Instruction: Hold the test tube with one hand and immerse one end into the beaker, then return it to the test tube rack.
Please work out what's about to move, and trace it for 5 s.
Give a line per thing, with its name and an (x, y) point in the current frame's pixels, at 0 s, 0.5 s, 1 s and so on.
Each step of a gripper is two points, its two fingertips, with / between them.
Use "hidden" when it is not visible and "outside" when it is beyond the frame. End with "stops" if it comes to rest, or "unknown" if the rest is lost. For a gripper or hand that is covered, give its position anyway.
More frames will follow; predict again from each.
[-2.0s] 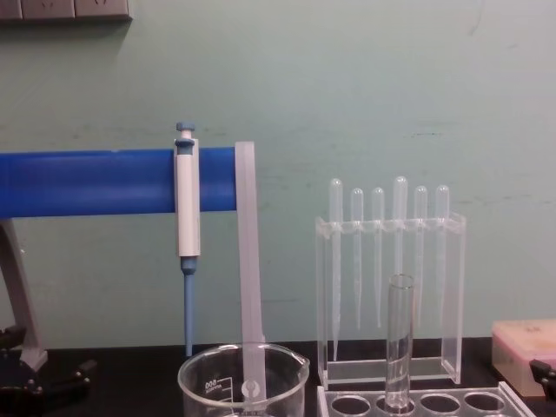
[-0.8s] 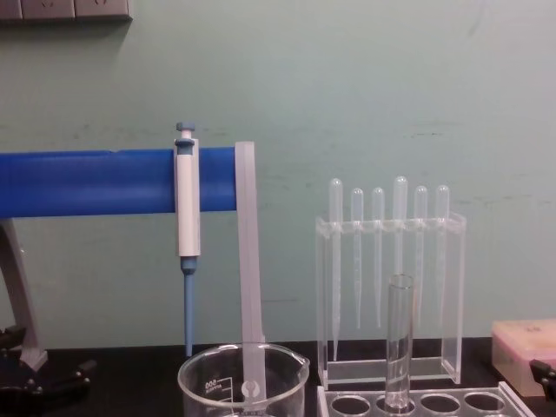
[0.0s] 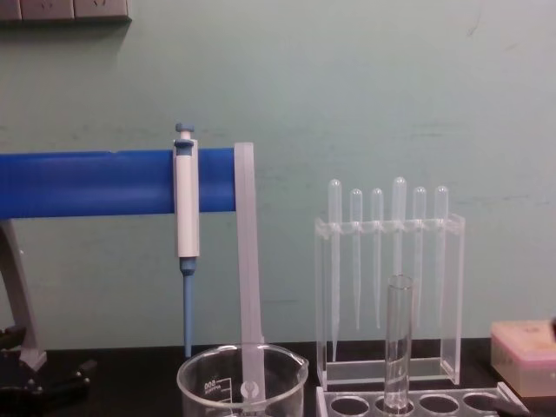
glass test tube: (399, 354) (399, 354) (399, 354) (401, 353) (403, 330) (404, 285) (382, 247) (323, 216) (288, 234) (269, 285) (250, 335)
robot's right gripper: (505, 412)/outside (387, 361)/(451, 302) (349, 338)/(407, 297) (364, 317)/(393, 296) (379, 276)/(395, 265) (384, 194)/(401, 187) (370, 178)/(385, 172) (310, 122)/(326, 119) (230, 164)/(248, 160) (214, 251)/(231, 244) (218, 291)/(235, 284)

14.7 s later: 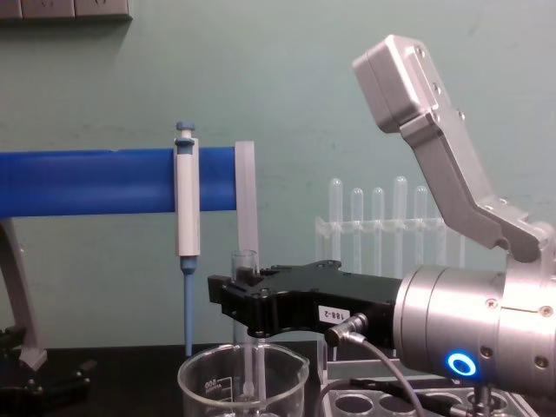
glass test tube: (246, 343) (243, 333) (239, 270) (259, 189) (364, 192) (412, 274) (405, 300) (405, 319) (400, 341) (401, 346) (417, 348)
robot's right gripper: (219, 288)/(236, 281) (219, 288)/(236, 280) (198, 206)/(216, 200) (221, 87)/(238, 84) (359, 104)/(374, 101) (387, 199)/(402, 195) (379, 217)/(393, 213) (376, 249)/(391, 243) (371, 283)/(385, 277) (366, 299)/(387, 289) (396, 199)/(447, 186)

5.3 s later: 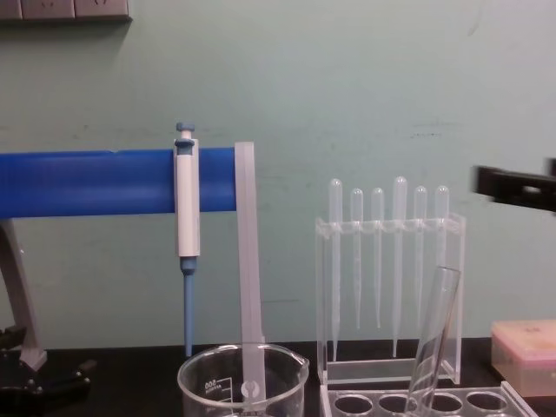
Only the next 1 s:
robot's right gripper: (484, 182)/(554, 169) outside (549, 349)/outside

